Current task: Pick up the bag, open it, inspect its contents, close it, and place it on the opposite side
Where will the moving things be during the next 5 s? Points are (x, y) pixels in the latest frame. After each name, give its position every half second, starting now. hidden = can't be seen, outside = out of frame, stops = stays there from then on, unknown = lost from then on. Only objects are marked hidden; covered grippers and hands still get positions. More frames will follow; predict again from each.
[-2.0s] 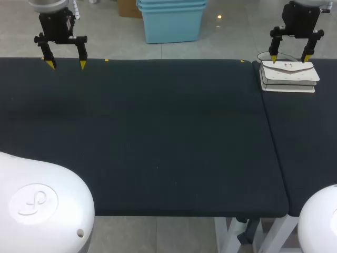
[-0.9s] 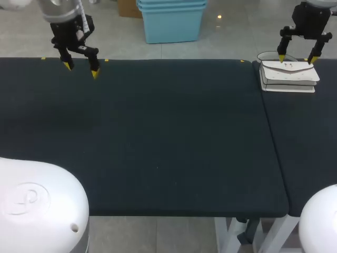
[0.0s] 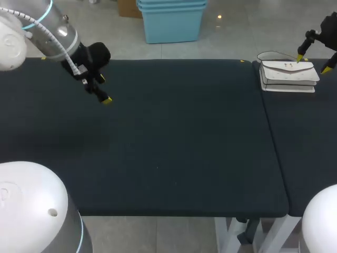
white handbag: (289, 75) (289, 75) (289, 75) (289, 75) (289, 75) (284, 74) (272, 78) (253, 86) (246, 91) (229, 103) (209, 108)
robot's left gripper: (104, 89) (111, 96) (113, 97) stops
robot's right gripper: (312, 65) (316, 67) (318, 69) (320, 70) (316, 74) (311, 76) (299, 78) (281, 85) (273, 90) (258, 101) (231, 116)

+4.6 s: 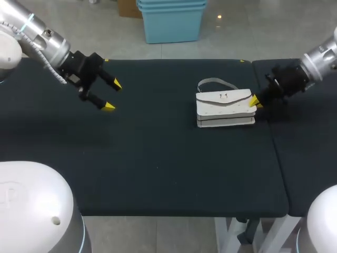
white handbag: (225, 106) (205, 109) (184, 112) (176, 111) stops
robot's left gripper: (114, 96) (114, 96) (114, 96) (114, 96) (114, 96) (118, 97) (120, 94) (121, 92) (125, 90) (129, 90) (132, 89)
robot's right gripper: (253, 106) (226, 117) (209, 117) (204, 115) (209, 113) (219, 97) (210, 93) (206, 94) (203, 105) (195, 115) (193, 119)

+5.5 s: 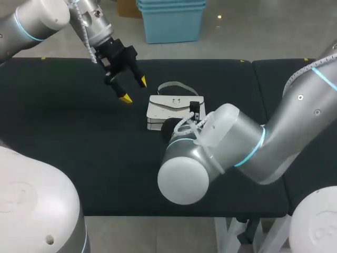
robot's left gripper: (136, 91) (137, 92) (137, 93) (140, 93) (147, 97) (153, 98) (158, 100) (162, 101) (166, 100) (168, 92) (168, 82)

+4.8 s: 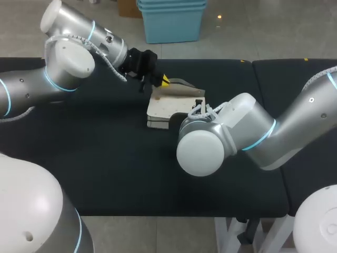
white handbag: (176, 106) (176, 108) (176, 108) (176, 108) (176, 107) (176, 104) (175, 99) (175, 92) (174, 90) stops
robot's left gripper: (166, 82) (168, 84) (167, 89) (170, 89) (173, 89) (173, 87) (172, 77) (171, 68) (169, 65) stops
robot's right gripper: (196, 117) (196, 117) (196, 117) (196, 117) (196, 117) (198, 116) (193, 104) (196, 97) (199, 74) (195, 73) (194, 73)

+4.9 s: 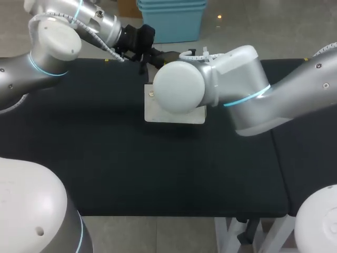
robot's left gripper: (168, 63) (165, 63) (167, 63) (167, 63) (167, 63) (166, 66) (166, 69) (165, 70) (165, 71) stops
robot's right gripper: (194, 72) (192, 78) (192, 87) (194, 82) (193, 84) (192, 88) (192, 94) (190, 94) (190, 98) (189, 101) (189, 101)

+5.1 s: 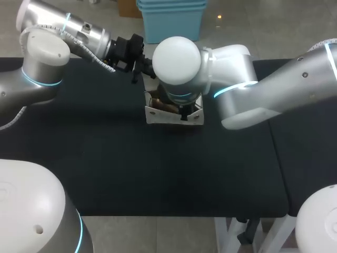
white handbag: (174, 94) (174, 94) (174, 93) (172, 95) (170, 98) (170, 101) (169, 106) (169, 109) stops
robot's left gripper: (163, 72) (163, 72) (164, 72) (163, 71) (164, 71) (165, 76) (165, 84) (165, 87) (166, 87) stops
robot's right gripper: (189, 101) (189, 100) (189, 98) (190, 83) (194, 76) (196, 87) (194, 97) (194, 110) (182, 122) (185, 130) (181, 131)

